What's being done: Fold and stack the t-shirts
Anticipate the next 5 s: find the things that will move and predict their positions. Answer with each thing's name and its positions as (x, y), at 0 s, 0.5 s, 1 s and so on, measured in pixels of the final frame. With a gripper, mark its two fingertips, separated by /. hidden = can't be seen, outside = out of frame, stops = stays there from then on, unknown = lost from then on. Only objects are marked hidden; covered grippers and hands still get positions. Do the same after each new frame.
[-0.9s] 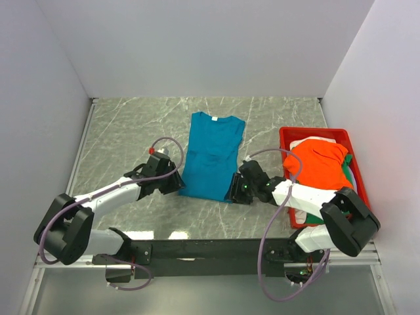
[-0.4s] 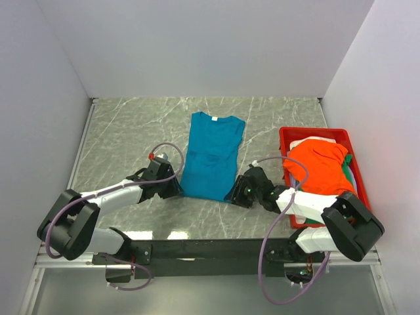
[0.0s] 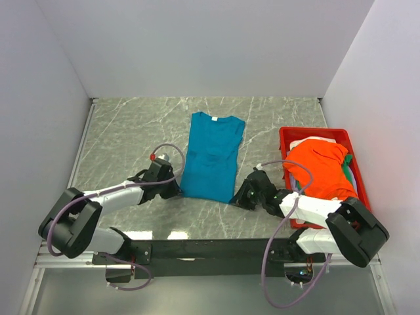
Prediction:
teal t-shirt: (212, 157) (212, 163) (212, 160) (212, 150) (211, 143) (210, 140) stops
robot's left gripper: (182, 192)/(182, 192) (185, 204)/(185, 204) (186, 187)/(186, 187) (193, 150)/(193, 150) (192, 130)/(192, 130) (183, 121)/(188, 117) (188, 118)/(189, 118) (196, 121)/(197, 121) (185, 123)/(185, 122) (178, 130)/(186, 123) (184, 148)/(196, 141)
robot's right gripper: (230, 202)/(231, 202) (237, 203)/(237, 203) (240, 191)/(240, 191) (240, 150)/(240, 150) (237, 126)/(237, 126) (227, 114)/(233, 116) (227, 115)/(236, 119) (211, 141)/(219, 142) (212, 146)/(220, 148) stops

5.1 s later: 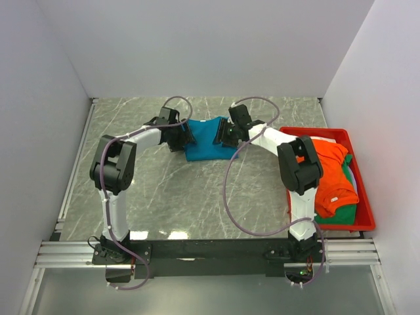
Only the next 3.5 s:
teal t-shirt: (209, 139) (202, 137) (160, 127) (131, 122) (123, 119) stops
robot's left gripper: (185, 149)/(197, 143) (185, 141)/(185, 141) (139, 129)/(139, 129) (108, 123)/(108, 123) (105, 118)/(105, 118) (92, 118)/(107, 114) (118, 110)/(136, 97) (172, 162)/(193, 159)
robot's right gripper: (214, 143)/(222, 145) (222, 143)/(230, 146) (234, 168)/(243, 170) (235, 167)/(244, 168) (234, 167)/(242, 168) (232, 163)/(242, 164) (231, 155)/(244, 156) (239, 157)/(253, 160)

